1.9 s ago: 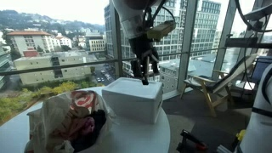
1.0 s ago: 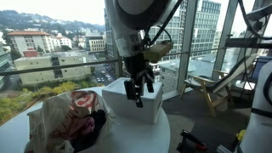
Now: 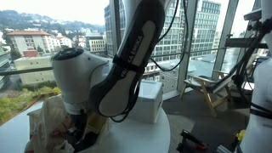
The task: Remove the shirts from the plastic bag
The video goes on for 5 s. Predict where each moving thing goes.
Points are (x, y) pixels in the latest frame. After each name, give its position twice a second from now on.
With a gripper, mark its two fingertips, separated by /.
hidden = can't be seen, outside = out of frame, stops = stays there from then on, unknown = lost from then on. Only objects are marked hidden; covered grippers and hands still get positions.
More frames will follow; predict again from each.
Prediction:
dark navy shirt: (91, 130) (89, 132) (87, 134) (79, 130) (77, 117) (86, 78) (106, 53) (133, 65) (147, 79) (148, 83) hidden
maroon shirt: (81, 127) hidden hidden (52, 123) (56, 101) (62, 56) (87, 31) (117, 55) (133, 75) (135, 77) hidden
white and peach shirt: (69, 126) (68, 128) (67, 129) (64, 128) (62, 128) (69, 126) (71, 125) stops
gripper: (94, 124)/(81, 143) (90, 131)/(80, 146) (84, 134)/(80, 140) (72, 119)/(69, 122) (75, 80)/(72, 84) (87, 32)/(85, 35) (106, 1)/(104, 4) (138, 31)/(136, 34) (151, 68)/(148, 73) (133, 49)/(121, 61) (105, 83)/(86, 98)

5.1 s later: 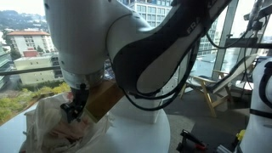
white and peach shirt: (71, 125) (71, 125) (71, 130) (69, 136) (66, 134) (69, 128) (86, 118) (92, 95) (107, 65) (124, 37) (131, 56)
white and red plastic bag: (68, 124) (68, 124) (68, 125) (67, 125) (62, 125) (62, 127) (69, 127) (73, 125) (77, 124) (82, 123) (82, 123)
gripper: (99, 101)/(79, 118) (77, 138)/outside (73, 127)/(61, 145) (70, 132)/(63, 144) (59, 131)/(57, 134) (60, 117)/(59, 120) (83, 99)/(82, 101) (86, 65)/(86, 67) (92, 11)/(91, 13) outside (132, 37)/(131, 38)

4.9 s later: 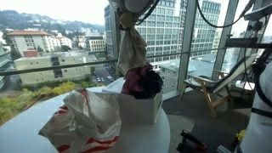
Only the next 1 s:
maroon shirt: (136, 79) (132, 84) (132, 82)
white and peach shirt: (132, 53) (124, 78) (118, 81)
gripper: (133, 30)/(131, 31) (136, 69)/(133, 70) (128, 40)/(115, 45)

